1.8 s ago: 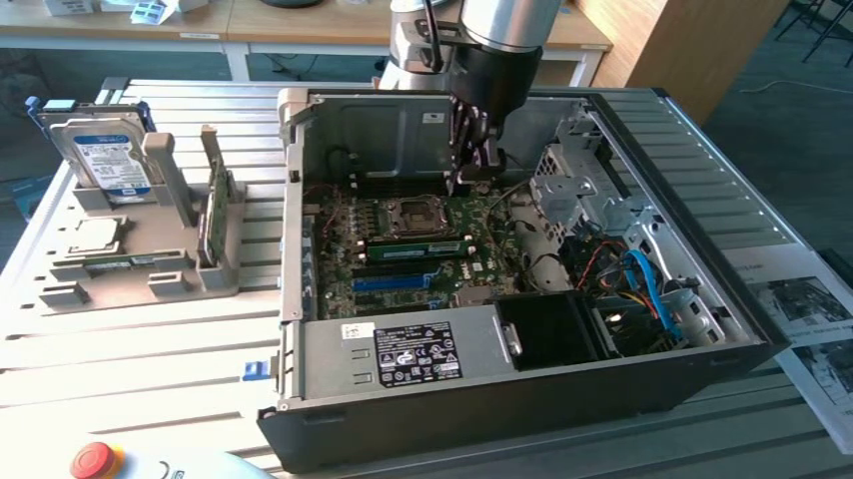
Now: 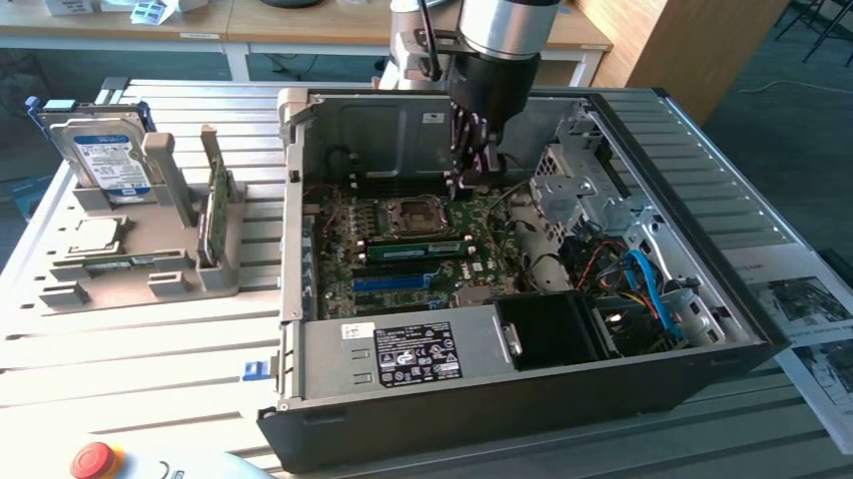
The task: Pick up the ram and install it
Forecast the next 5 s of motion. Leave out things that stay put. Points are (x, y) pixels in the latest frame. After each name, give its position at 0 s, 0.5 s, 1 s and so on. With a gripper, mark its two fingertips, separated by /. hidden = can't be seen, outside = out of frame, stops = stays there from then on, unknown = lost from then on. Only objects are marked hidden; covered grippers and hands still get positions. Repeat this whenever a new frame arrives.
gripper: (458, 199)/(458, 199) (457, 204)/(457, 204) (456, 209)/(456, 209) (455, 213)/(455, 213) (455, 217)/(455, 217) (454, 221)/(454, 221) (453, 225)/(453, 225) (452, 230)/(452, 230) (452, 233)/(452, 233) stops

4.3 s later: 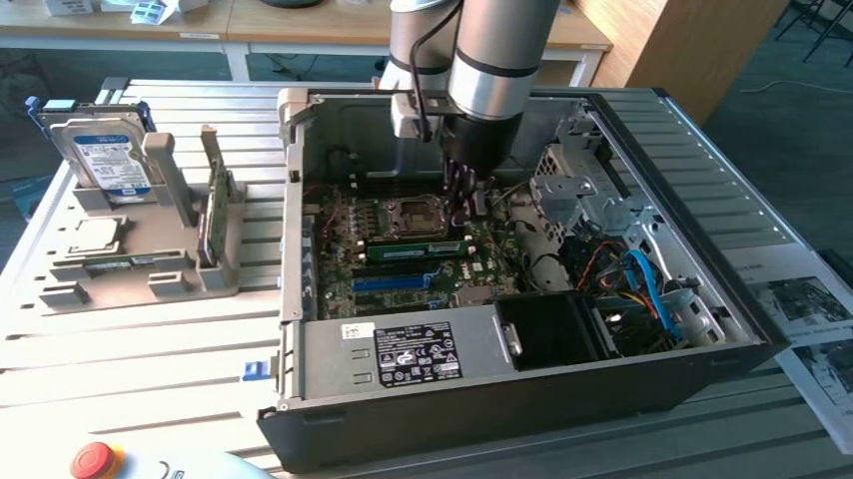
gripper: (451, 235)/(451, 235) (451, 238)/(451, 238) (450, 241)/(450, 241) (450, 243)/(450, 243) (450, 243)/(450, 243) (455, 243)/(455, 243) (460, 243)/(460, 243) (464, 243)/(464, 243) stops

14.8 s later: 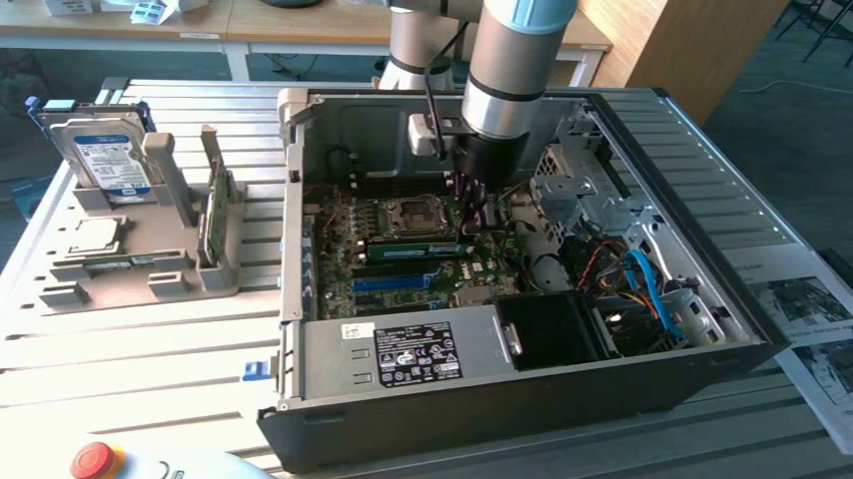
gripper: (462, 243)/(462, 243) (462, 243)/(462, 243) (462, 243)/(462, 243) (462, 242)/(462, 242) (463, 238)/(463, 238) (463, 236)/(463, 236) (463, 236)/(463, 236) (458, 235)/(458, 235) (449, 235)/(449, 236) (440, 236)/(440, 236) (431, 237)/(431, 237)

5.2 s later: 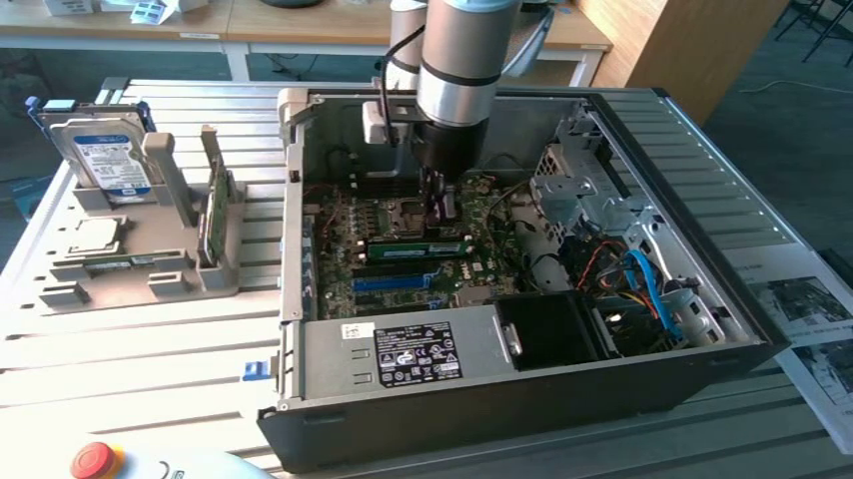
gripper: (428, 237)/(428, 237) (419, 238)/(419, 238) (411, 238)/(411, 238) stops

